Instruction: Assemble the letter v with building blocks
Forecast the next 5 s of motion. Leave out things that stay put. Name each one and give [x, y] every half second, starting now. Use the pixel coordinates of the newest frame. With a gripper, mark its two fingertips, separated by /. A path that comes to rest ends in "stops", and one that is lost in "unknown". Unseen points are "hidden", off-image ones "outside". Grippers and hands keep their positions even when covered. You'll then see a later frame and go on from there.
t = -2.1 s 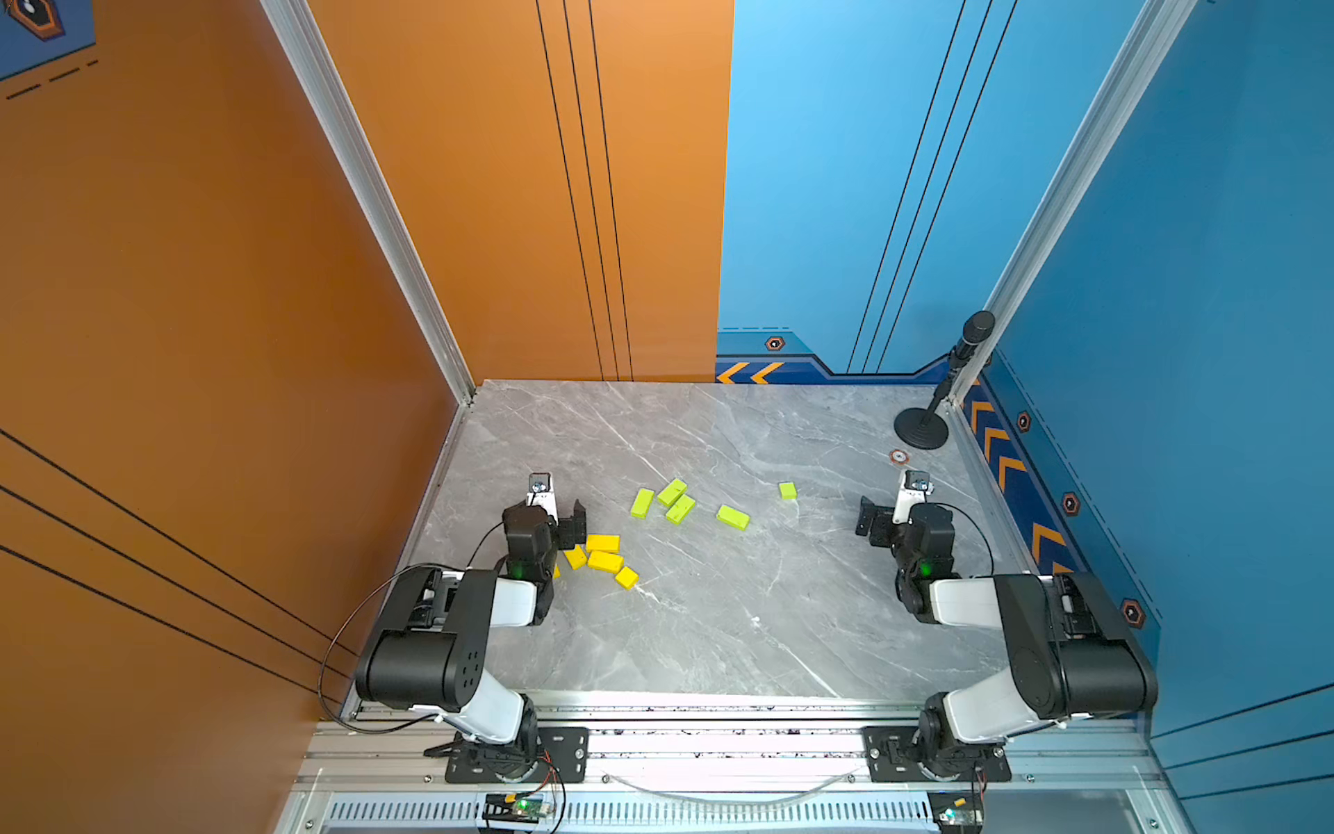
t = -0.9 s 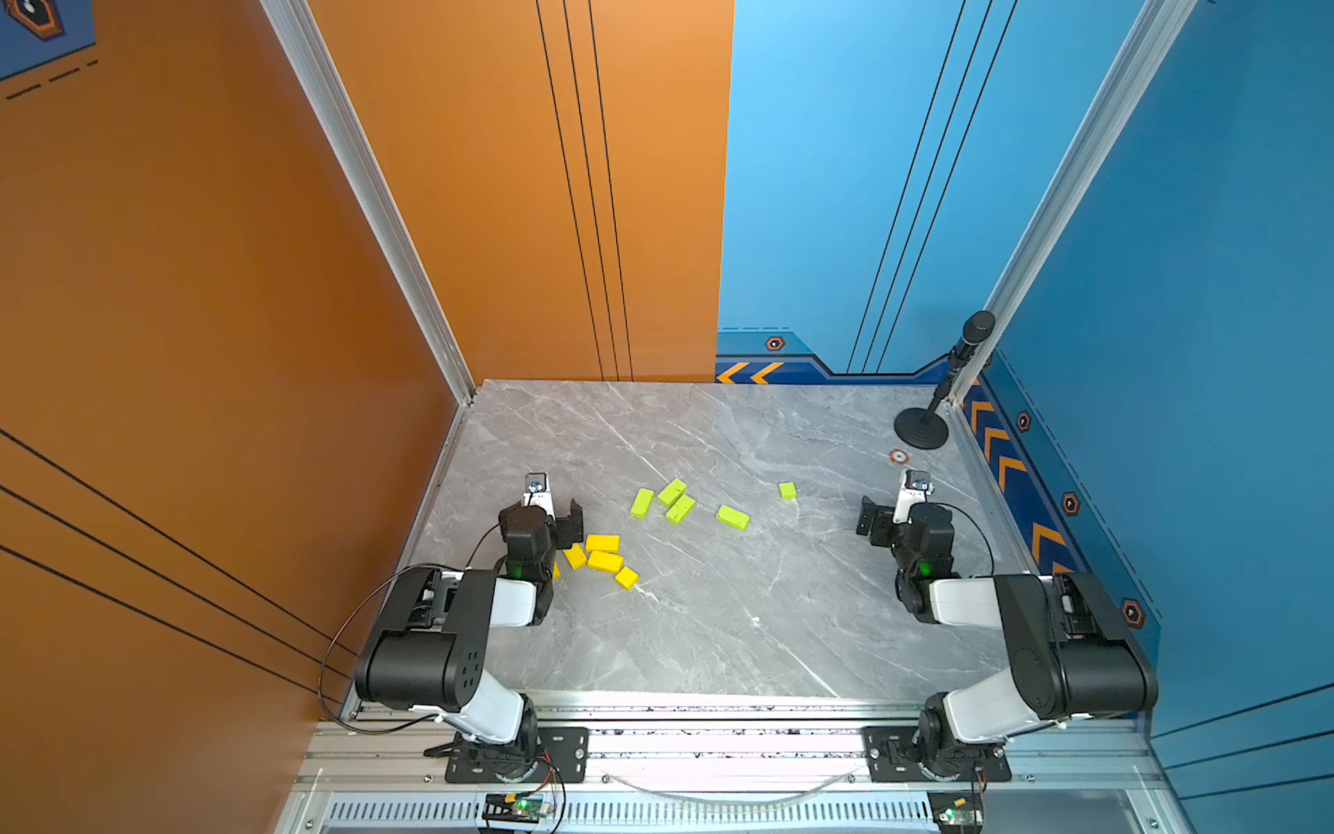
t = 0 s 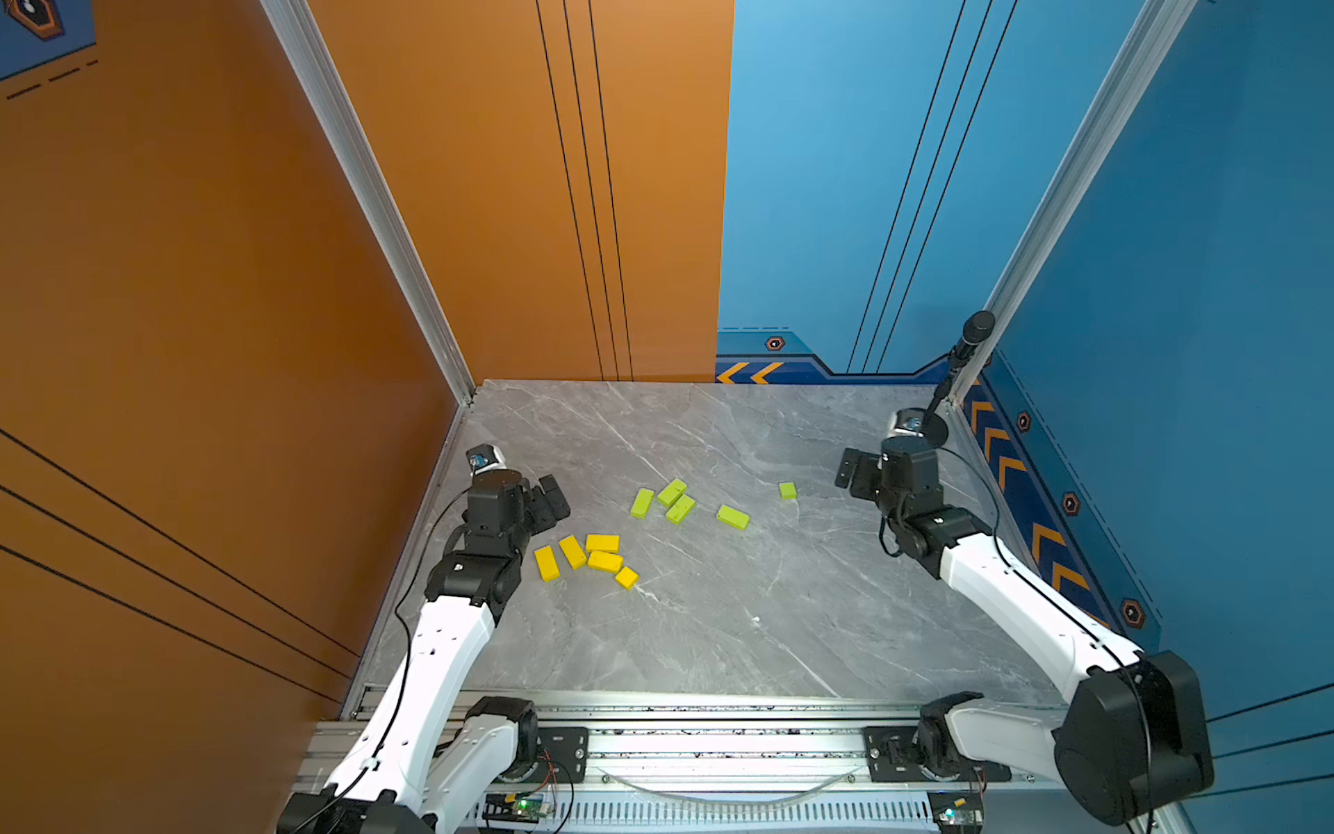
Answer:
robot's left gripper: [503, 505]/[555, 483] [559, 521]/[607, 501] [564, 520]/[612, 501] [568, 522]/[615, 503] [568, 522]/[615, 502] [568, 521]/[615, 502] [567, 521]/[614, 502] [567, 522]/[614, 503] [568, 513]/[617, 496] [600, 487]/[651, 481] [671, 497]/[709, 506]
robot's right gripper: [842, 455]/[896, 465] [739, 532]/[781, 506] [726, 531]/[755, 508] [725, 529]/[747, 512] [732, 523]/[742, 516] [720, 513]/[731, 508] [721, 501]/[732, 496] [718, 500]/[735, 493] [709, 496]/[733, 485] [705, 467]/[754, 456] [813, 479]/[867, 485]

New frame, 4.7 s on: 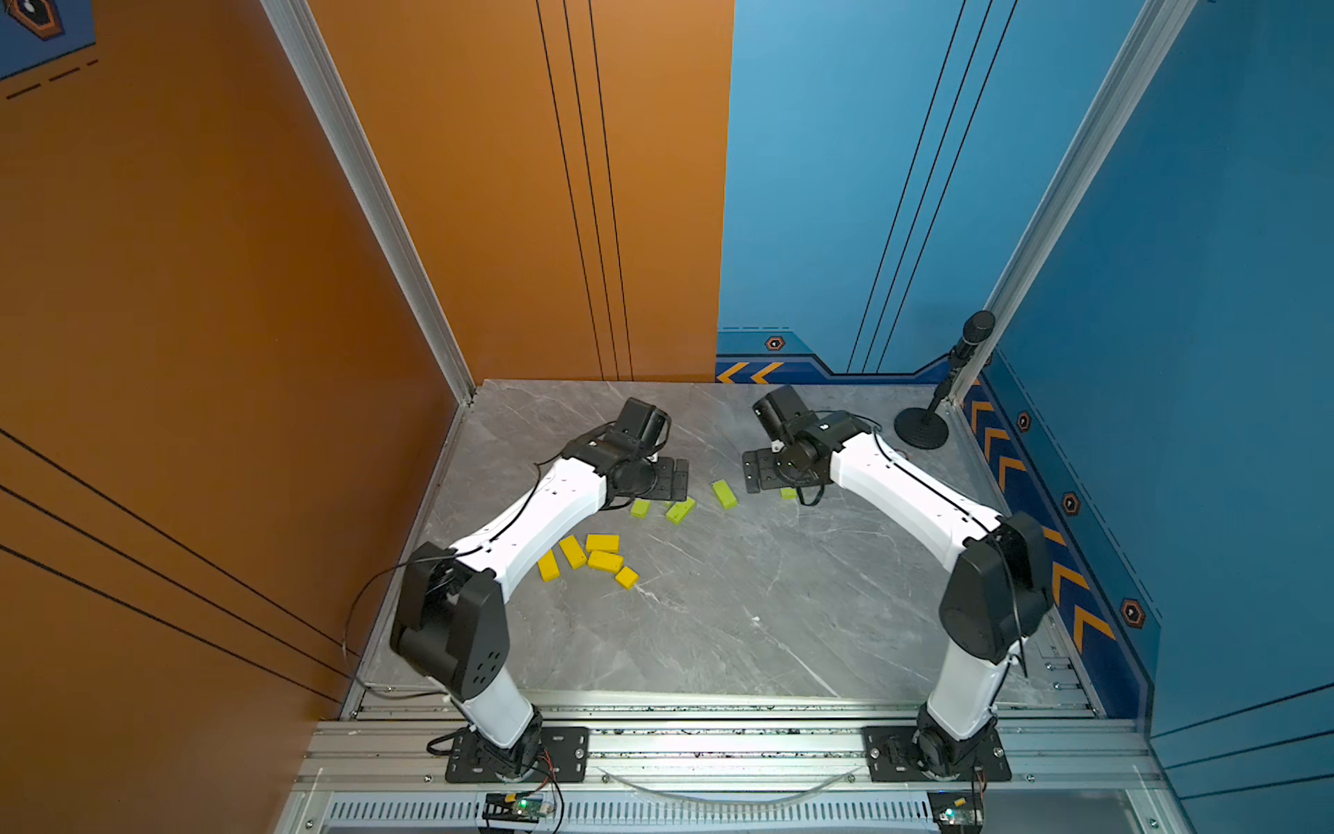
long lime-green block: [680, 509] [680, 509] [680, 509] hidden hidden hidden [723, 542] [723, 540] hidden hidden hidden
robot's left gripper: [636, 482]/[686, 485] [668, 505]/[700, 514] [662, 505]/[690, 513] [666, 508]/[692, 515] [668, 513]/[688, 518] [692, 528]/[708, 529] [732, 532]/[749, 526] [629, 496]/[666, 464] [591, 516]/[626, 482] [599, 511]/[637, 484] [600, 510]/[640, 485]
robot's right gripper: [755, 478]/[806, 473] [825, 491]/[880, 499] [817, 491]/[870, 499] [814, 492]/[866, 500] [811, 493]/[863, 501] [809, 499]/[861, 506] [813, 502]/[866, 509] [755, 531]/[801, 525] [699, 541]/[736, 530] [704, 545]/[736, 535] [713, 548]/[739, 541]

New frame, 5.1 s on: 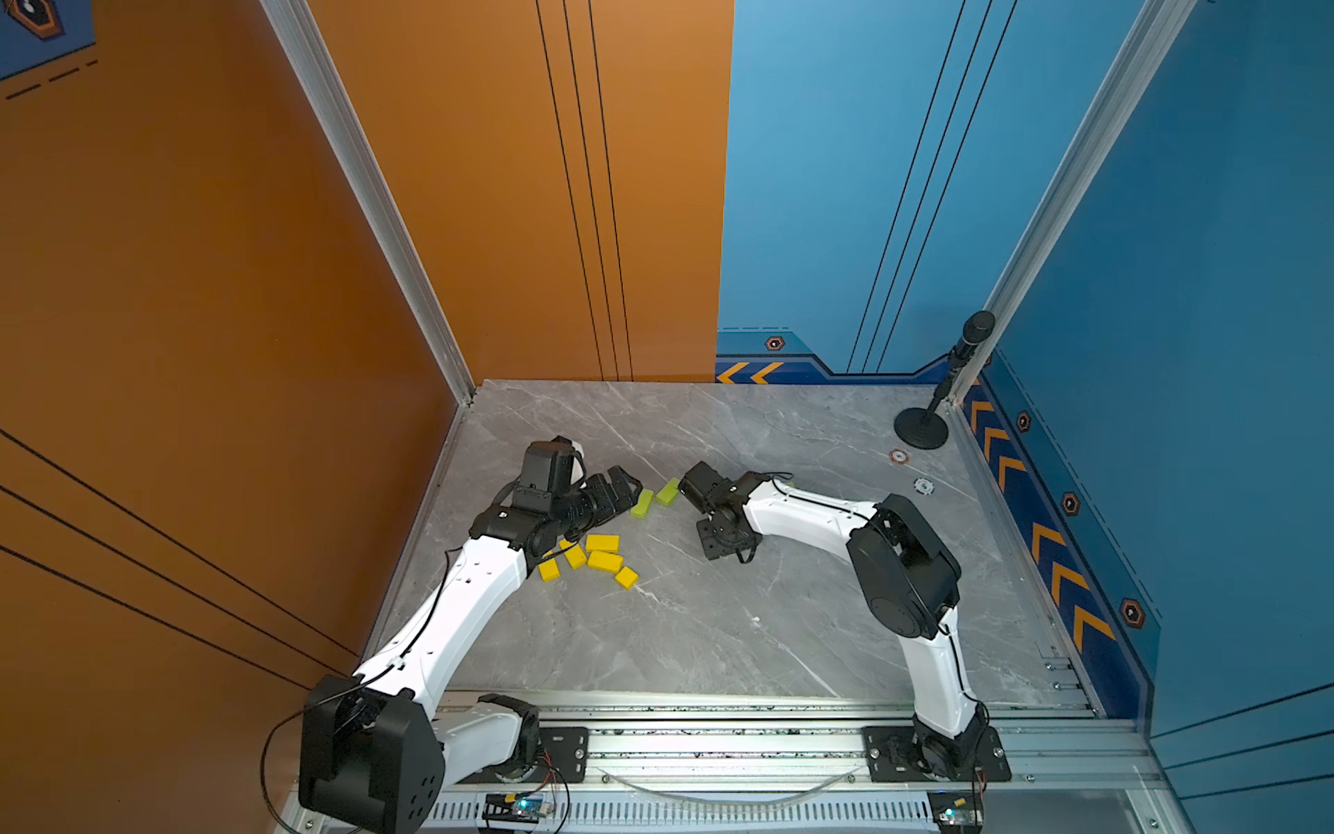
robot's right gripper: [714, 548]/[737, 541] [727, 547]/[739, 543] [760, 533]/[771, 528] [751, 536]/[761, 530] [745, 532]/[755, 526] [742, 529]/[753, 523] stops

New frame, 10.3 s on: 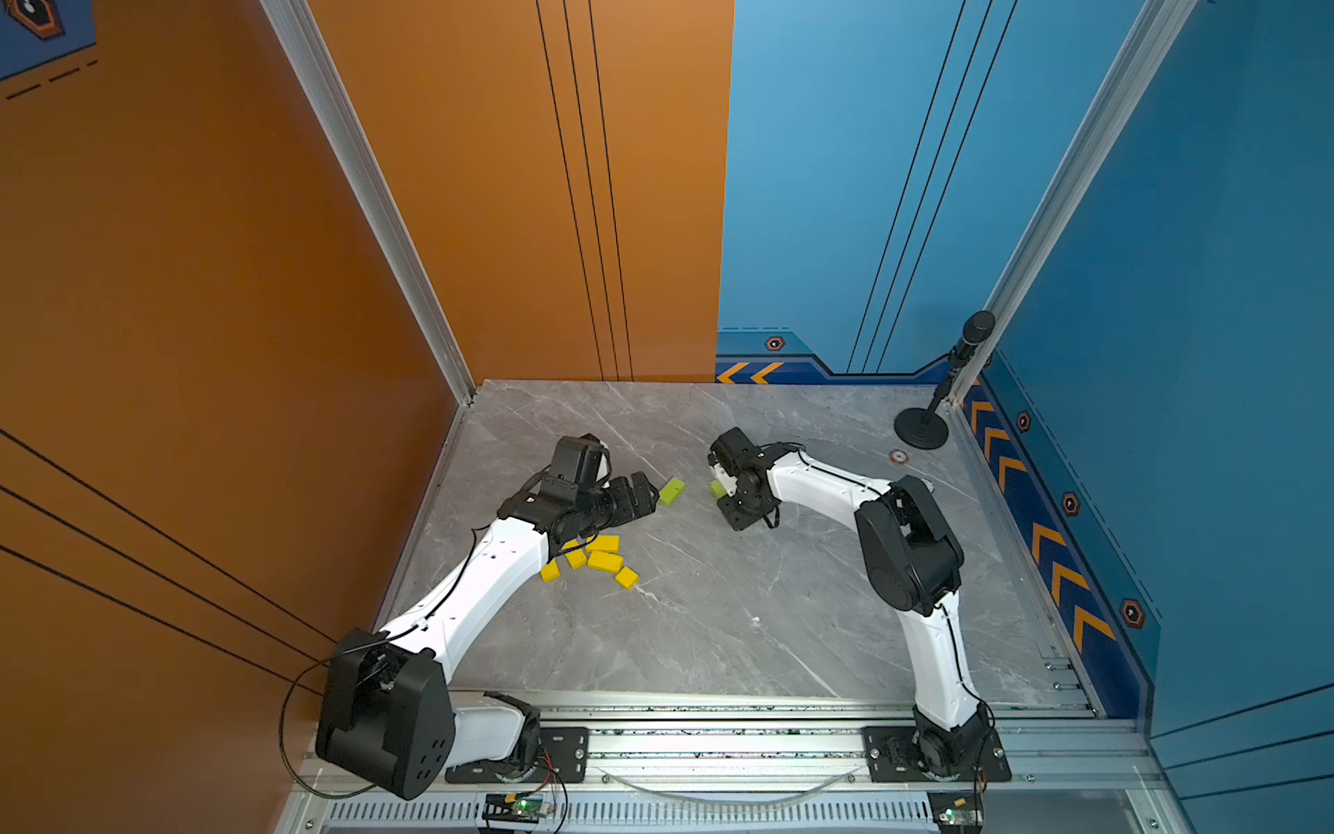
robot's left gripper: [614, 512]/[658, 494] [614, 512]/[658, 495] [614, 512]/[658, 495] [615, 513]/[659, 496] [615, 515]/[659, 498] [639, 487]/[686, 475] [660, 503]/[706, 491] [658, 507]/[705, 495] [657, 508]/[704, 496] [650, 505]/[697, 493] [639, 508]/[686, 494]
robot's right gripper: [734, 521]/[746, 513] [734, 520]/[747, 513] [734, 521]/[747, 513] [732, 521]/[749, 511] [732, 514]/[757, 499] [786, 436]/[837, 431] [780, 487]/[817, 484] [780, 500]/[810, 497] [777, 490]/[796, 487] [788, 510]/[800, 506] [758, 535]/[771, 528]

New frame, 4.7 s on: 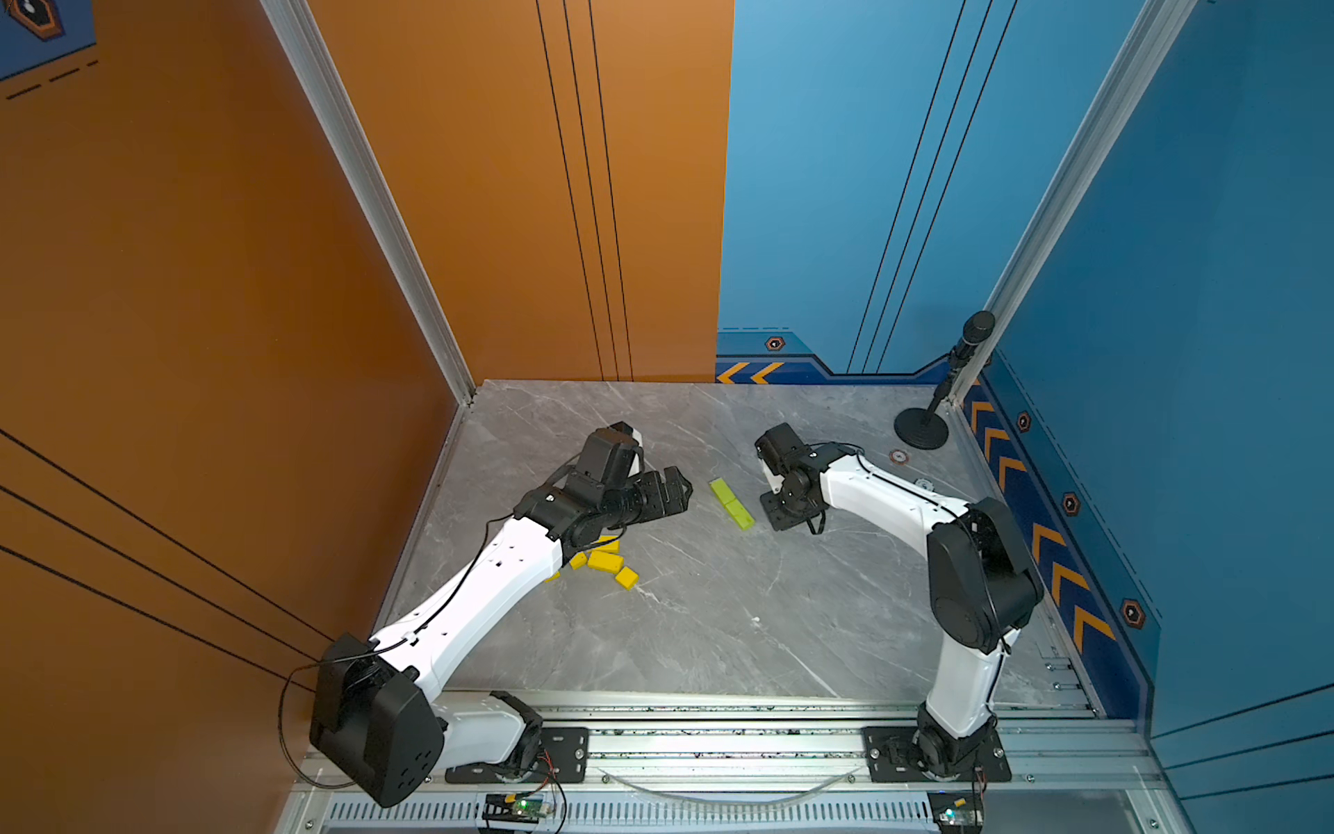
robot's right gripper: [777, 519]/[790, 514] [756, 543]/[769, 536] [749, 545]/[769, 534] [757, 546]/[778, 534] [758, 552]/[776, 542] [757, 550]/[770, 543] stops

